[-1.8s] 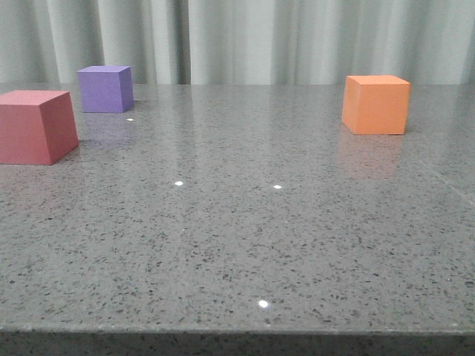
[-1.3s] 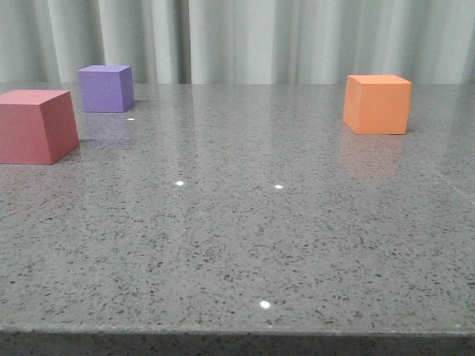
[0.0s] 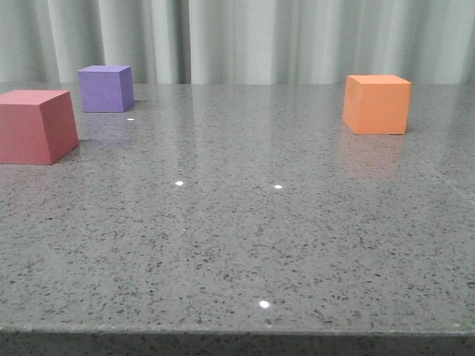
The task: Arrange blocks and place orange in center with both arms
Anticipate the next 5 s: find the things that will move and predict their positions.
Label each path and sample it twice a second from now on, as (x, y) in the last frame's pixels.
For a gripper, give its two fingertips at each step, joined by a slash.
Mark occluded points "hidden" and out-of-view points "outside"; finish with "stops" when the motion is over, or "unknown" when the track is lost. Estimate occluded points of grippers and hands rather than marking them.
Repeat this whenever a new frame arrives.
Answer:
orange block: (377, 104) (377, 104) (377, 104) (377, 104) (377, 104) (370, 101) (315, 81) (228, 70) (219, 85) (210, 99) (208, 102)
robot's right gripper: outside outside (376, 9)/(431, 17) (354, 62)/(402, 66) (353, 65)/(401, 67) (356, 91)/(393, 92) (296, 50)/(335, 58) (201, 62)/(240, 68) (191, 84)/(238, 90) (206, 33)/(257, 37) outside

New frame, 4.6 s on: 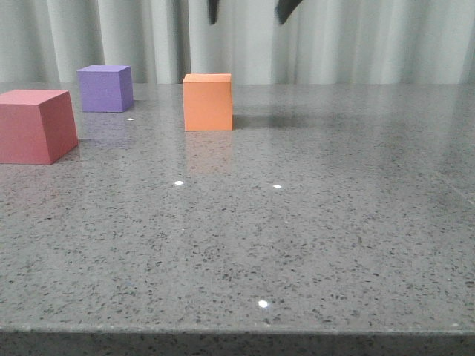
robot's right gripper: (225, 14)/(276, 17) outside outside outside outside outside stops

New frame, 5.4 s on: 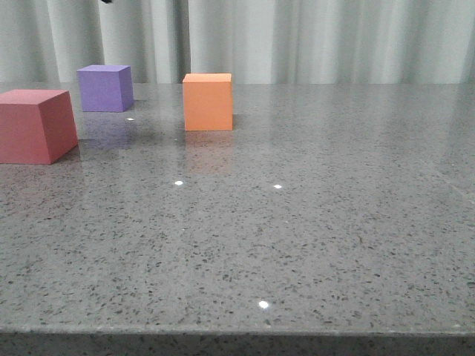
orange block: (208, 102) (208, 102) (208, 102) (201, 86) (149, 46) (68, 13) (64, 57) (77, 97) (79, 102) stops
robot's left gripper: outside (177, 26)/(230, 14) (183, 70)/(233, 63) (194, 87)/(226, 84) (153, 0)/outside outside (52, 51)/(86, 49) (64, 81)/(96, 79) (58, 88)/(105, 86) outside outside

